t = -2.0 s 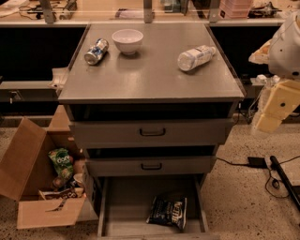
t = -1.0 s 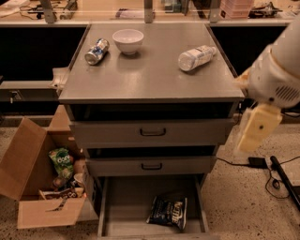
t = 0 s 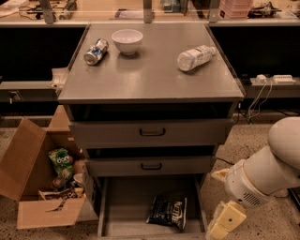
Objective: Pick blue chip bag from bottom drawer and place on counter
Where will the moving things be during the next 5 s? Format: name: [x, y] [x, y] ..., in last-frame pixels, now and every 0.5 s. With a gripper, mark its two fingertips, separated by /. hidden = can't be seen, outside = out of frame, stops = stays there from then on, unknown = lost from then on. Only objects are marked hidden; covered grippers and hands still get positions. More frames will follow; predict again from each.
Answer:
robot gripper: [211, 175]/[210, 238] [212, 176]/[210, 238] [206, 179]/[203, 237] [198, 183]/[194, 234] [189, 187]/[185, 231] [180, 189]/[177, 231] [178, 189]/[173, 229] [172, 191]/[167, 225] [169, 193]/[164, 225] [167, 199]/[164, 220] [168, 199]/[165, 215]

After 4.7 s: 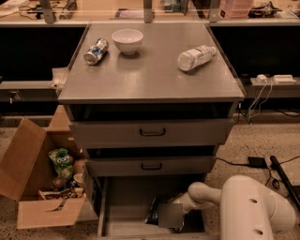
blue chip bag: [166, 213] [168, 209] [169, 205] [171, 204] [171, 202] [172, 199] [174, 195] [173, 195] [191, 172] [210, 142] [213, 126]
robot gripper: [167, 201]/[164, 218] [168, 198]/[165, 213] [169, 195]/[166, 208] [171, 194]/[169, 207] [170, 193]/[169, 207] [170, 191]/[171, 206] [174, 189]/[176, 206] [173, 188]/[175, 206] [191, 164]/[192, 183] [210, 134]/[210, 154] [214, 116]/[214, 137]

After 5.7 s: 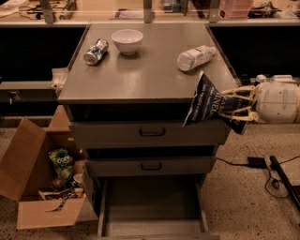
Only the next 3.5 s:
blue chip bag: [217, 105] [213, 81] [210, 66] [203, 61] [199, 62] [196, 65] [194, 68] [194, 68]
robot gripper: [220, 93]/[219, 114] [216, 69]/[213, 88] [213, 53]/[210, 72] [206, 48]/[202, 66] [200, 47]/[196, 65] [195, 48]/[193, 66] [199, 38]/[190, 79] [213, 27]/[197, 80]

